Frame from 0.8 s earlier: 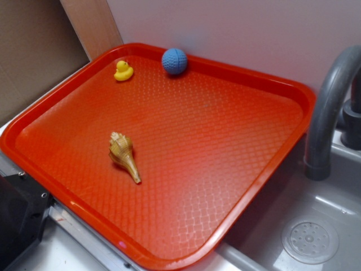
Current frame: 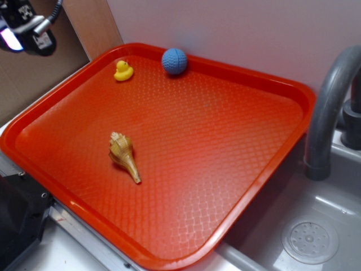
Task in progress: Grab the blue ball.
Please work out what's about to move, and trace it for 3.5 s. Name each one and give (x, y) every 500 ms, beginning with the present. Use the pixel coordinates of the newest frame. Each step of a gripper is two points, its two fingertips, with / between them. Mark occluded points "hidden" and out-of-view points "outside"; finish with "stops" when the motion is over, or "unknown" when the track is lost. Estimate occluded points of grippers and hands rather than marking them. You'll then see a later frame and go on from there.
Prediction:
blue ball: (174, 61) (174, 61) (174, 61) (174, 61) (176, 62) (181, 65) (170, 62) (157, 58)
robot's right gripper: (24, 49)/(48, 51) (36, 53)/(58, 54) (59, 59)/(82, 59) (141, 64)/(167, 61) (151, 58)/(179, 59) (166, 63)/(194, 69) (170, 67)/(193, 72) (137, 49)/(156, 50)

